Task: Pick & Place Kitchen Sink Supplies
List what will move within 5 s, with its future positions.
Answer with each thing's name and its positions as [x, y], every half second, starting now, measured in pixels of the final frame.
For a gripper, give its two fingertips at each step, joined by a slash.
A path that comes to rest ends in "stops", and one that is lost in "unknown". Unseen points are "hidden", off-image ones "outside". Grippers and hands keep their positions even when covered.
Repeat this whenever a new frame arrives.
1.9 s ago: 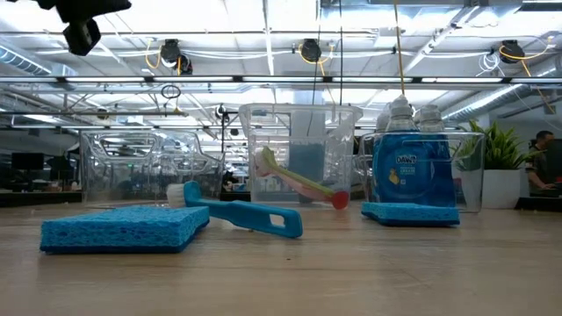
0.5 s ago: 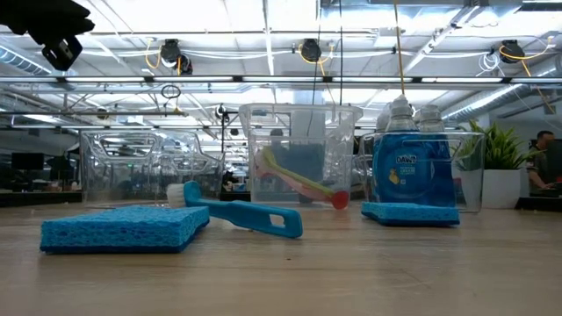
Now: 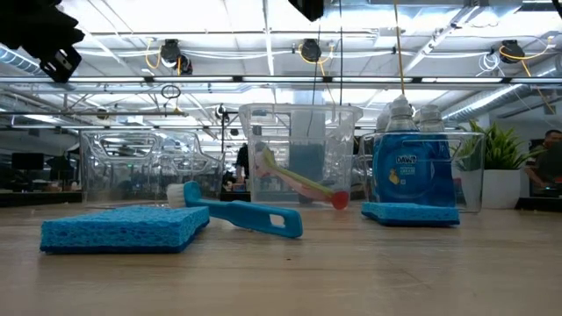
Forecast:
blue dish brush: [234, 211] [234, 211] [234, 211] [234, 211] [234, 211] [234, 211] [234, 211] [234, 211] [241, 210] [252, 208] [254, 130]
robot's left gripper: [84, 34]/[75, 24] [80, 37]/[70, 26] [80, 38]/[70, 27] [80, 38]/[70, 27] [80, 39]/[70, 28] [80, 40]/[70, 29] [80, 43]/[70, 32] [83, 45]/[73, 35] stops
robot's right gripper: outside [217, 47]/[231, 68] [234, 110]/[248, 124] [227, 113]/[240, 129] [214, 105]/[228, 123] [212, 104]/[229, 127] [220, 124]/[243, 151] [229, 178]/[255, 202] [248, 213]/[270, 224] [271, 225]/[273, 225] [255, 158]/[256, 159]

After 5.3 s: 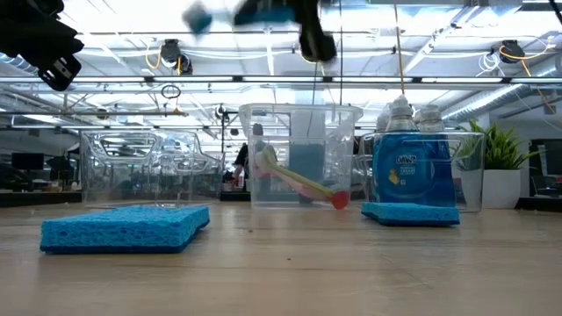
blue dish brush: [244, 16] hidden hidden hidden [295, 39] [296, 83] [298, 127] [305, 171] [313, 192] stops
robot's right gripper: [236, 26]/[237, 27] outside outside outside [286, 54]/[287, 55] [288, 107]/[288, 108] [299, 136]/[300, 136] [296, 139]/[301, 142] [289, 134]/[302, 140] [280, 22]/[285, 33] outside

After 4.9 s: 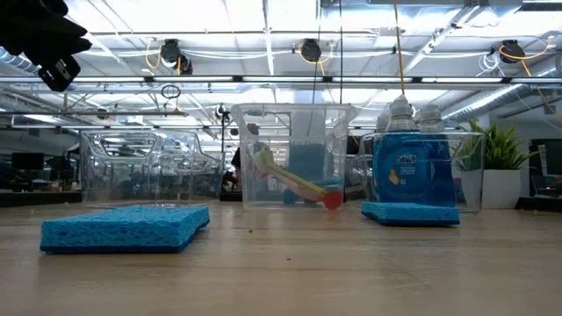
blue sponge: hidden hidden hidden hidden hidden hidden [549, 212] [537, 164] hidden hidden hidden
robot's left gripper: [91, 44]/[84, 33] [91, 44]/[84, 33] [92, 44]/[85, 33] [92, 44]/[84, 34] [92, 44]/[84, 34] [92, 44]/[85, 34] [92, 45]/[85, 33] [94, 22]/[88, 8] [98, 4]/outside outside outside
robot's right gripper: outside outside outside outside outside outside outside outside [531, 17]/[531, 17] outside outside

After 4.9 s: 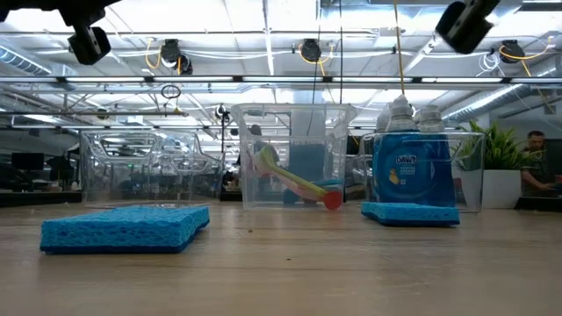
blue sponge: hidden [342, 4] [307, 13] [272, 22] [262, 24] [259, 25] [259, 24] [227, 26] [171, 36] [148, 105] [169, 130]
robot's left gripper: outside outside outside outside [247, 21]/outside [258, 33]/[264, 15] [262, 24]/[262, 22] [229, 28]/[230, 27] [174, 39]/[175, 38] [151, 105]/[152, 105] [172, 130]/[173, 129]
robot's right gripper: outside outside [322, 13]/[322, 13] [285, 26]/[285, 26] [277, 23]/[277, 23] [278, 27]/[278, 27] [277, 29]/[277, 29] [271, 24]/[277, 34] [267, 7]/[271, 28] [266, 3]/[270, 24] outside/[267, 13]

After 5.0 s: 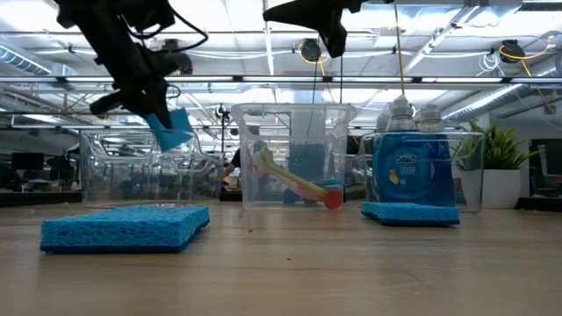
blue sponge: [169, 130] [175, 152] [181, 173] [181, 179] [180, 183] [169, 193] [162, 198] stops
clear plastic bin with handles: [148, 169] [155, 169] [162, 169] [167, 169] [162, 169] stops
robot's left gripper: [172, 130]/[173, 129] [180, 154]/[181, 153] [186, 172]/[187, 172] [180, 177]/[184, 175] [177, 179]/[189, 171] [176, 140]/[192, 123] [165, 64]/[171, 32] [139, 48]/[148, 12] [65, 79]/[92, 41] outside outside

